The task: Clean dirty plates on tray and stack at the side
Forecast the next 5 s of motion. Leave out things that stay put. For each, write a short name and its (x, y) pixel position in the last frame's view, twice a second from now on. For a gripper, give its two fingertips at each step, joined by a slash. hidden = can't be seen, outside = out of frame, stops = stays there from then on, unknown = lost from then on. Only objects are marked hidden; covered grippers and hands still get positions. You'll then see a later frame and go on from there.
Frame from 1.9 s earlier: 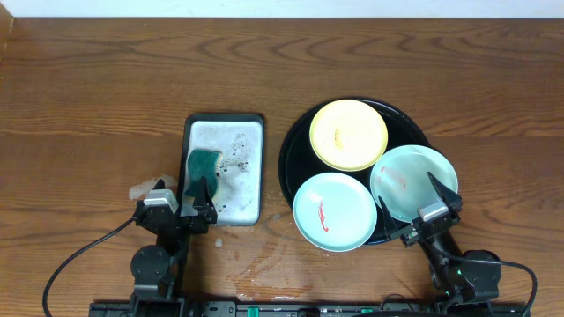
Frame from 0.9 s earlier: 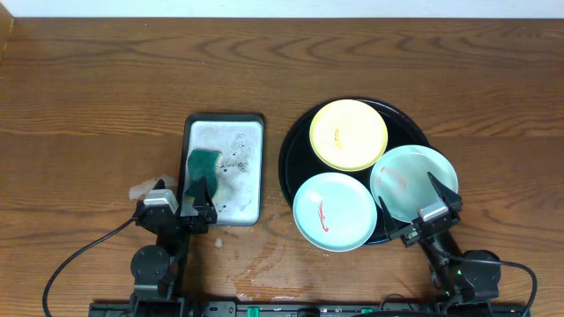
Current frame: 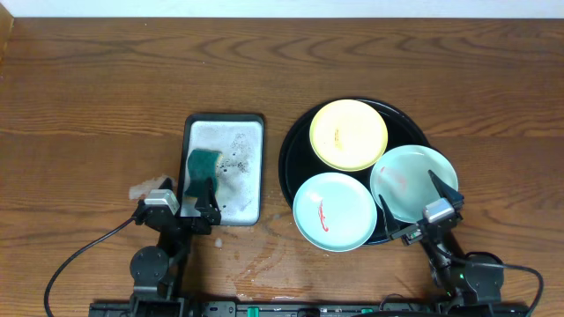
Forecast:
green and yellow sponge: (203, 173) (203, 173) (203, 176) (203, 176) (203, 177) (204, 172) (228, 173) (246, 176) (259, 171) (274, 174) (289, 180)
light blue plate: (335, 212) (335, 212) (335, 212) (335, 212) (335, 212) (335, 212) (335, 212) (332, 208) (337, 192) (334, 189) (329, 190)
pale green plate: (414, 184) (414, 184) (414, 184) (414, 184) (414, 184) (414, 184) (414, 184) (415, 183) (423, 177) stops
robot's left gripper: (170, 180)/(208, 179) (164, 163)/(205, 158) (178, 159)/(217, 148) (188, 171)/(215, 162) (202, 175)/(210, 174) (205, 168)/(207, 167) (230, 164)/(232, 164) (249, 171)/(251, 171) (259, 165)/(261, 165) (308, 180)/(310, 180) (329, 185)/(331, 186)
robot's right gripper: (381, 195)/(427, 173) (391, 186)/(440, 163) (374, 156)/(414, 147) (369, 161)/(401, 155) (371, 162)/(399, 158) (386, 169)/(409, 169) (374, 211)/(388, 212) (371, 212)/(371, 212) (377, 190)/(377, 190) (369, 198)/(369, 198) (368, 197)/(368, 197)

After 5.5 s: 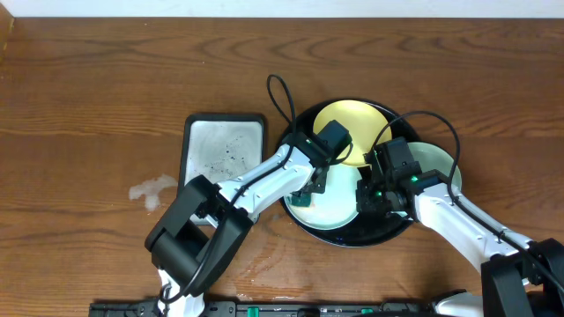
green and yellow sponge: (305, 187) (326, 186) (332, 195) (313, 198) (325, 195) (335, 207) (303, 190) (326, 185) (323, 182) (302, 179) (270, 167)
yellow plate: (352, 133) (362, 135) (355, 138) (350, 139) (352, 138) (349, 139) (355, 139) (372, 141) stops
pale green plate: (419, 180) (421, 182) (418, 176) (414, 175) (414, 180) (413, 178) (413, 188) (417, 193) (419, 192) (420, 187) (420, 186)
robot's left gripper: (297, 181)/(299, 181) (341, 176)/(343, 176) (334, 195)/(336, 196) (296, 189)/(297, 189) (333, 194)/(335, 194) (339, 207)/(341, 207) (295, 186)/(297, 186) (331, 172)/(333, 172) (354, 196)/(356, 196) (306, 173)/(308, 173) (247, 151)/(250, 150)

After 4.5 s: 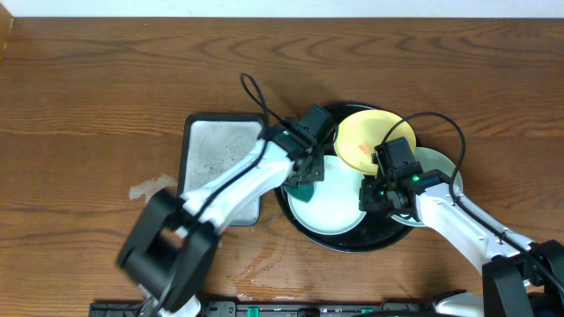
green and yellow sponge: (302, 179) (270, 167) (231, 180) (223, 183) stops
light blue plate: (327, 195) (330, 197) (335, 202) (347, 187) (356, 177) (344, 169) (336, 171) (334, 174) (333, 177) (331, 179) (343, 168)
yellow plate: (375, 143) (373, 142) (369, 140) (363, 139) (354, 148) stops
robot's left gripper: (306, 173)/(308, 173) (247, 151)/(250, 150) (211, 170)/(235, 165) (202, 159)/(238, 152) stops
robot's right gripper: (368, 199)/(368, 199) (364, 200)/(370, 200) (369, 203)/(369, 203) (389, 169)/(389, 169) (390, 163)/(390, 163) (368, 158)/(368, 158) (362, 160)/(362, 160) (349, 170)/(349, 170) (348, 171)/(348, 171) (348, 171)/(348, 171) (359, 163)/(359, 163)

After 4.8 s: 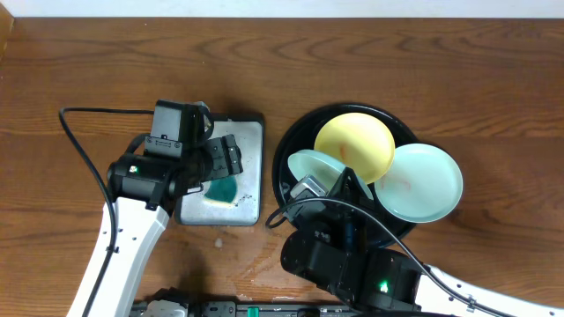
light blue plate: (330, 178) (361, 154) (486, 135) (491, 149) (497, 163) (500, 168) stops
yellow plate: (354, 150) (354, 150) (354, 150) (354, 150) (354, 150) (353, 161) (334, 178) (323, 184) stops
robot's left gripper: (202, 159)/(239, 152) (202, 159)/(239, 152) (202, 159)/(239, 152) (202, 159)/(239, 152) (202, 159)/(239, 152) (202, 159)/(239, 152) (202, 159)/(239, 152) (202, 160)/(239, 152) (202, 180)/(235, 174) (225, 184)/(227, 184) (229, 166)/(231, 166)
robot's right gripper: (349, 170)/(349, 170) (392, 146)/(392, 146) (526, 164)/(526, 164) (530, 164)/(537, 181) (403, 148)/(422, 151) (393, 156)/(393, 156) (373, 178)/(373, 178) (354, 175)/(370, 175) (353, 177)/(368, 173) (355, 180)/(367, 176) (355, 172)/(371, 168)

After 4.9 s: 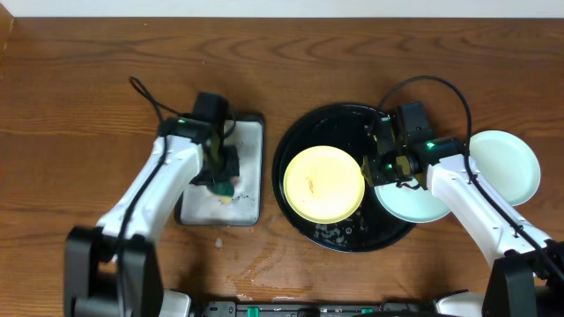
green and yellow sponge: (222, 179) (262, 175) (292, 177) (307, 182) (311, 186) (323, 186) (339, 184) (312, 189) (294, 174) (256, 180) (221, 188)
yellow plate: (323, 184) (325, 184) (325, 184) (325, 184) (324, 185) (323, 184) (322, 182) (322, 184) (320, 182) (326, 175) (336, 167)
pale green plate: (419, 183) (419, 183) (419, 183) (418, 184) (416, 185) (415, 189) stops
robot's left gripper: (223, 174)/(225, 173) (259, 172)/(261, 172) (303, 173)/(305, 173) (310, 183)/(312, 183) (322, 189)/(324, 189) (289, 181)/(291, 181) (344, 185)/(346, 184) (314, 194)/(316, 194) (286, 172)/(288, 172) (248, 153)/(251, 152) (205, 177)/(228, 171)
robot's right gripper: (363, 171)/(376, 168) (351, 175)/(351, 175) (357, 173)/(367, 171) (360, 177)/(360, 177) (361, 178)/(361, 178) (356, 182)/(356, 182) (359, 182)/(359, 182) (359, 182)/(359, 182) (358, 182)/(358, 182) (358, 183)/(358, 183) (373, 153)/(373, 153)

